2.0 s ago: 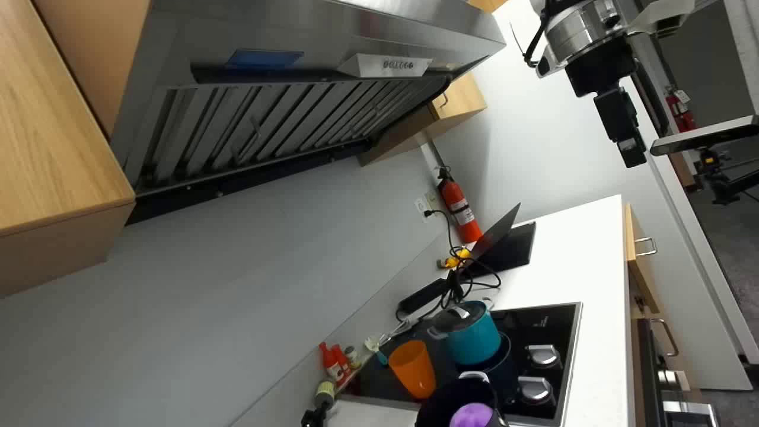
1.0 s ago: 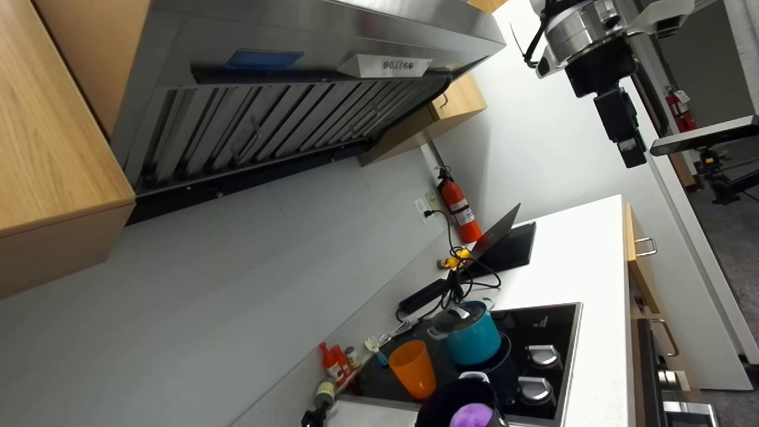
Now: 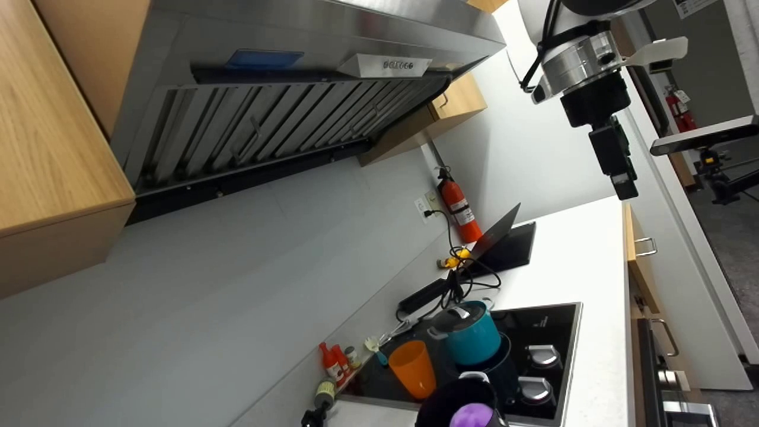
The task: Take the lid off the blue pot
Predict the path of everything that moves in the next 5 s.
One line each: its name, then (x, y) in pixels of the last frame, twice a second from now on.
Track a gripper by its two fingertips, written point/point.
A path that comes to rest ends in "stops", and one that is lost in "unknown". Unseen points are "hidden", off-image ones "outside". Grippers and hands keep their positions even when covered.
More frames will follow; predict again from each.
gripper: (630, 180)/(630, 196) (589, 212)/(582, 232) (566, 231)/(557, 253) (566, 231)/(556, 253) (549, 241)/(536, 263) (509, 258)/(490, 280) (481, 276)/(456, 298) (475, 282)/(448, 303) (468, 292)/(438, 311) (468, 301)/(438, 319) (461, 310)/(445, 320)

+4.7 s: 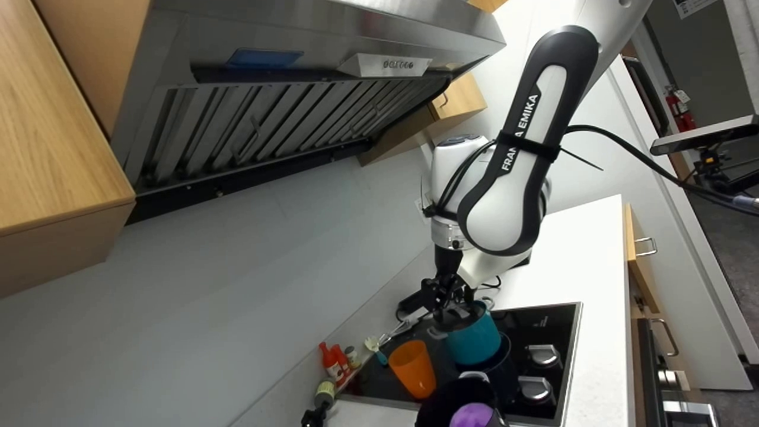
glass pot lid: (458, 318) (458, 318) (455, 318) (434, 317) (412, 324) (405, 340) (405, 349) (407, 354) stops
gripper: (468, 304)/(440, 321) (459, 310)/(448, 317) (453, 309)/(448, 312) (434, 309)/(430, 313) (411, 316)/(406, 320) (403, 331)/(399, 335) (400, 336)/(396, 341) (404, 324)/(386, 346) (409, 314)/(384, 343) (425, 303)/(400, 330) (456, 289)/(435, 317)

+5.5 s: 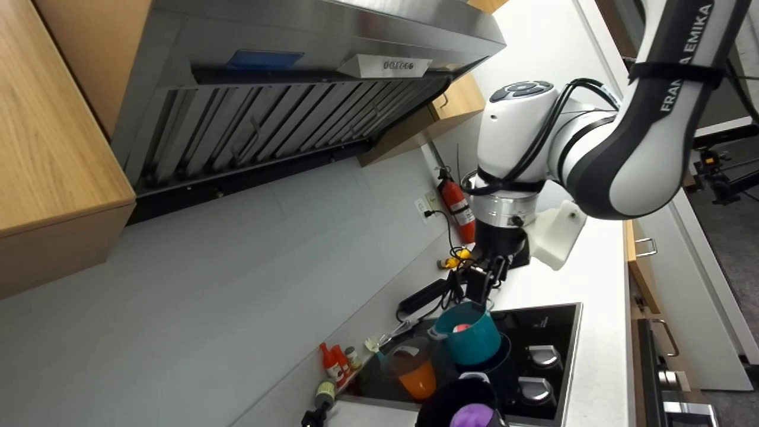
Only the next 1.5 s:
gripper: (498, 280)/(478, 309) (543, 285)/(523, 319) (578, 276)/(556, 312) (581, 270)/(557, 307)

